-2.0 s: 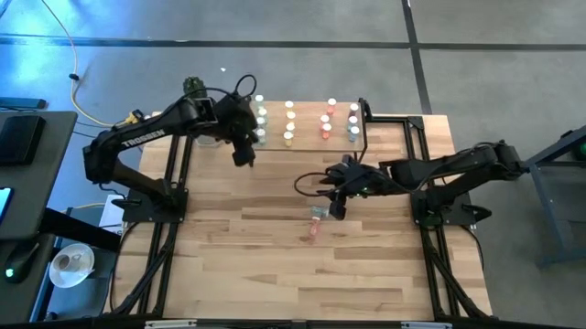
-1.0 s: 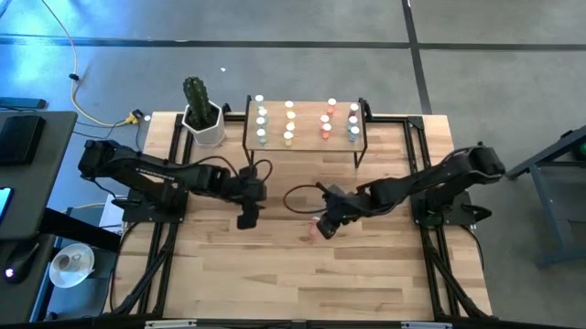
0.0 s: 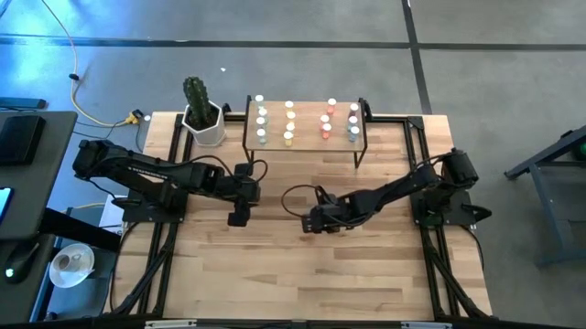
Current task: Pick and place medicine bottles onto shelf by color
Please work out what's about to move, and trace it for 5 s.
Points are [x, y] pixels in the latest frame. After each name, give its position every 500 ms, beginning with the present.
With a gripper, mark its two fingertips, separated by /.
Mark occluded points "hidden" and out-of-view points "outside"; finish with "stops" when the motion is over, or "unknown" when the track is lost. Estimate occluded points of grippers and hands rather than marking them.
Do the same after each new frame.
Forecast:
pink medicine bottle: hidden hidden hidden hidden hidden [304, 214] [308, 205] [307, 203] [304, 197] [297, 191] [296, 190]
robot's left gripper: [259, 194]/[258, 204] [259, 194]/[258, 204] [259, 194]/[258, 204] [259, 195]/[258, 204] [258, 194]/[257, 204] [273, 199]/[272, 209] [295, 194]/[293, 205] [300, 199]/[296, 213] [302, 187]/[299, 205] [302, 182]/[299, 200] [302, 186]/[300, 196]
robot's right gripper: [311, 229]/[318, 229] [311, 226]/[320, 226] [309, 232]/[319, 232] [314, 232]/[321, 231] [312, 231]/[316, 229] [305, 225]/[307, 221] [309, 212]/[309, 206] [307, 209]/[307, 203] [304, 201]/[304, 195] [295, 199]/[296, 192] [295, 198]/[295, 192]

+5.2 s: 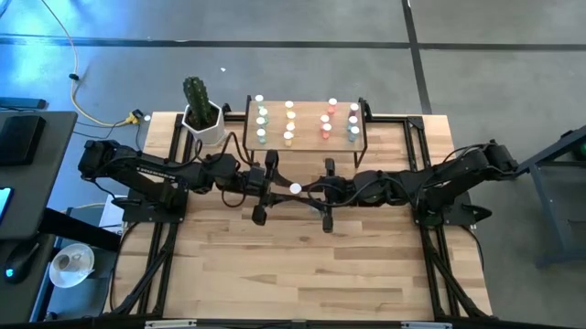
pink medicine bottle: [296, 190] [297, 186] [299, 184] [301, 185] [301, 185] [301, 185] [307, 172] [324, 139] [332, 124] [329, 146] [332, 156]
robot's left gripper: [301, 188]/[300, 195] [302, 185]/[301, 192] [299, 181]/[299, 188] [302, 184]/[303, 190] [303, 183]/[303, 189] [303, 183]/[303, 189] [302, 173]/[303, 186] [282, 150]/[286, 165] [266, 144]/[270, 158] [264, 140]/[268, 154] [264, 138]/[268, 152]
robot's right gripper: [295, 198]/[295, 192] [298, 198]/[299, 187] [304, 187]/[306, 173] [296, 190]/[297, 177] [298, 189]/[299, 177] [298, 187]/[298, 180] [299, 179]/[301, 172] [321, 139]/[324, 133] [330, 123]/[333, 118] [319, 147]/[322, 142] [329, 164]/[332, 159]

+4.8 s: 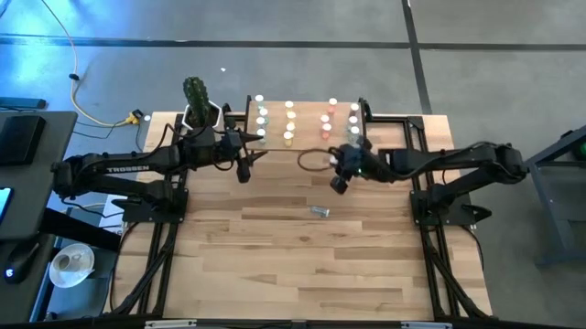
pink medicine bottle: [334, 163] [329, 147] [327, 142] stops
robot's left gripper: [264, 138]/[268, 151] [264, 139]/[268, 152] [264, 139]/[268, 152] [264, 139]/[268, 152] [264, 139]/[268, 152] [264, 139]/[268, 152] [273, 147]/[275, 161] [300, 176]/[299, 189] [318, 194]/[315, 207] [320, 201]/[317, 213] [319, 205]/[316, 217]
robot's right gripper: [330, 160]/[333, 155] [324, 149]/[327, 144] [322, 141]/[326, 137] [322, 140]/[325, 135] [322, 140]/[327, 134] stops

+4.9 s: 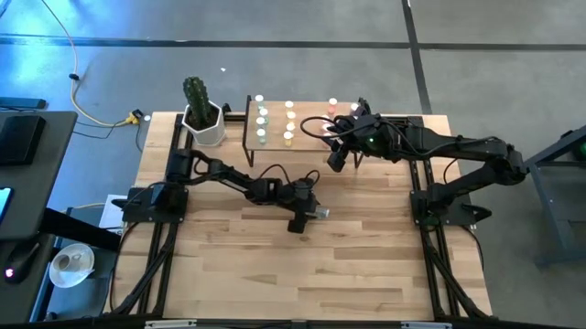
blue medicine bottle: [320, 211] [321, 212] [331, 206] [348, 190] [353, 168] [355, 162] [355, 162] [357, 158] [361, 150] [363, 146] hidden
robot's left gripper: [318, 205]/[316, 217] [318, 210]/[316, 215] [328, 205]/[328, 211] [348, 192]/[348, 198] [353, 169]/[354, 175] [355, 162]/[356, 168] [355, 160]/[356, 166] [353, 158]/[356, 168] [345, 154]/[348, 168] [316, 152]/[319, 166] [296, 147]/[299, 161]
robot's right gripper: [321, 138]/[327, 129] [327, 135]/[332, 127] [360, 138]/[365, 131] [359, 153]/[365, 146] [356, 163]/[362, 156] [357, 161]/[363, 155] [358, 160]/[361, 156] [358, 159]/[361, 156] [360, 151]/[364, 147] [360, 138]/[364, 134] [354, 143]/[358, 138]

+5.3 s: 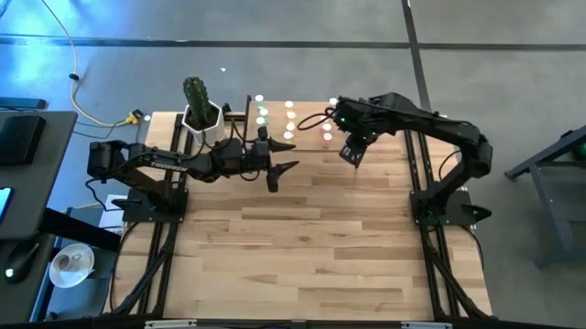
robot's left gripper: [296, 147]/[299, 161] [296, 147]/[299, 161] [296, 147]/[299, 161] [296, 147]/[299, 161] [296, 147]/[299, 161] [296, 149]/[299, 163] [296, 149]/[299, 163] [296, 148]/[299, 163] [294, 148]/[296, 163] [251, 165]/[250, 180] [239, 171]/[240, 185]
robot's right gripper: [353, 144]/[357, 139] [352, 143]/[356, 138] [352, 144]/[355, 139] [351, 141]/[355, 136] [350, 142]/[354, 137] [351, 142]/[355, 137] [351, 142]/[356, 135] [351, 139]/[356, 132] [349, 144]/[354, 135] [344, 163]/[347, 153] [355, 183]/[357, 174]

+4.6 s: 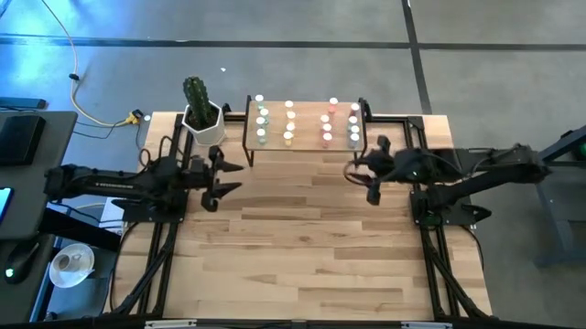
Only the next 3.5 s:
robot's left gripper: [246, 168]/[244, 183] [237, 170]/[239, 183] [238, 174]/[239, 187] stops
robot's right gripper: [346, 170]/[349, 160] [357, 178]/[361, 170] [365, 177]/[368, 170] stops

